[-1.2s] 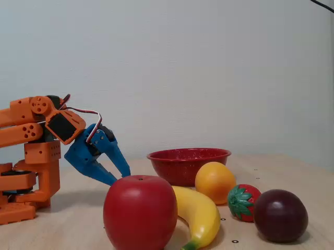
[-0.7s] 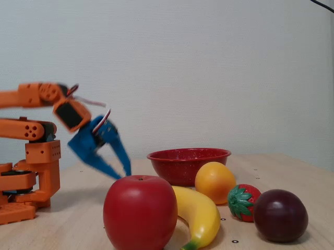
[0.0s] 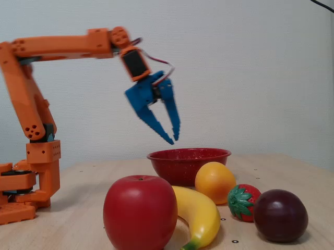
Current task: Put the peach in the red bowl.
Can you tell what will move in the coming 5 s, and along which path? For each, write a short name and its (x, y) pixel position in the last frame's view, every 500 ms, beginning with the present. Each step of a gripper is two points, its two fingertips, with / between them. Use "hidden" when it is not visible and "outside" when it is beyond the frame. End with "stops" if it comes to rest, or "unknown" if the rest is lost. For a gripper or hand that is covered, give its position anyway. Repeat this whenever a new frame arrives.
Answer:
yellow-orange peach: (216, 183) (216, 183) (217, 183) (219, 183) (222, 183) (227, 177) (222, 130) (188, 78) (182, 123) (186, 152) (179, 157)
blue gripper: (173, 144)/(177, 140) (181, 148)/(219, 136) (187, 166)/(231, 154) (194, 183)/(242, 173) (200, 196)/(251, 187) (208, 192)/(254, 181) (208, 149)/(246, 128) (182, 97)/(206, 71) (171, 137)/(199, 122) (173, 150)/(198, 141) (167, 132)/(183, 126)

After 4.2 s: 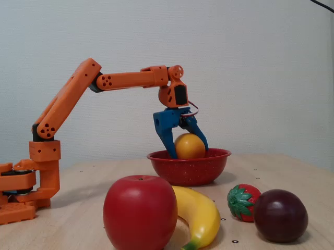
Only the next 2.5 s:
yellow-orange peach: (189, 148) (183, 154) (176, 160) (172, 164) (173, 165) (176, 166)
blue gripper: (176, 160)/(208, 151) (170, 143)/(192, 135) (165, 125)/(177, 119) (149, 118)/(153, 114) (114, 175)/(117, 170) (116, 193)/(123, 182)

